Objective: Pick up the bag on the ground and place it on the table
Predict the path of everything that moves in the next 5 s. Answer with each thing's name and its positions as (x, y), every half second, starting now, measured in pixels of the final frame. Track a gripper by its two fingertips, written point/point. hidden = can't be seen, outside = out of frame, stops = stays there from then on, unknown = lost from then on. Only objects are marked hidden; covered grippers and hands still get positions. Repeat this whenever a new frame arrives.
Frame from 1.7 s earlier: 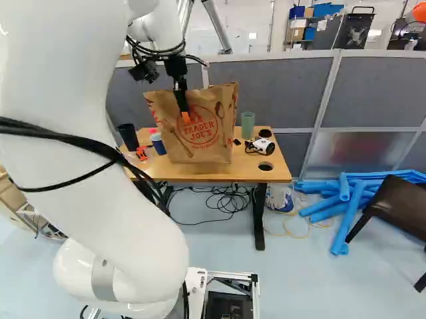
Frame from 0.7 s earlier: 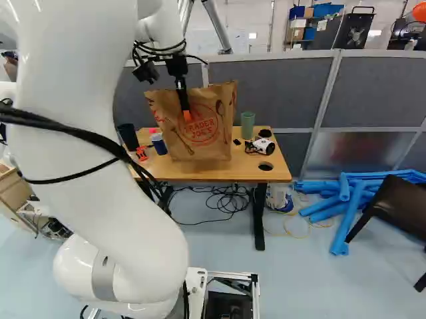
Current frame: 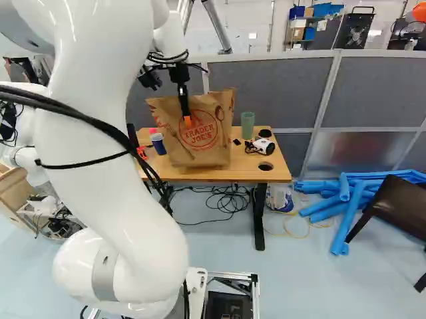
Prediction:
robot's right gripper: (187, 127)/(187, 127) (189, 133)/(189, 133) (190, 135)/(190, 135) (189, 137)/(190, 130) (188, 135)/(189, 122) (187, 128)/(188, 114) (185, 120)/(186, 106) (184, 115)/(185, 100) stops

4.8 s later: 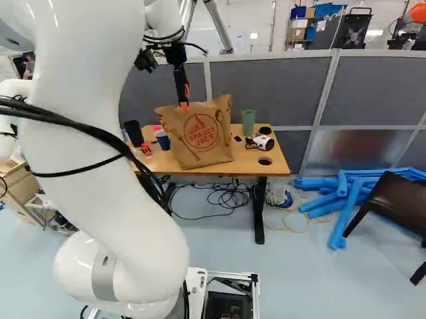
robot's right gripper: (184, 115)/(185, 100) (184, 115)/(185, 100) (184, 116)/(186, 101) (185, 120)/(189, 103) (185, 126)/(193, 106) (186, 133)/(198, 112) (186, 139)/(203, 119) (185, 145)/(207, 129) (184, 148)/(209, 137) (183, 151)/(210, 145) (181, 152)/(210, 150)

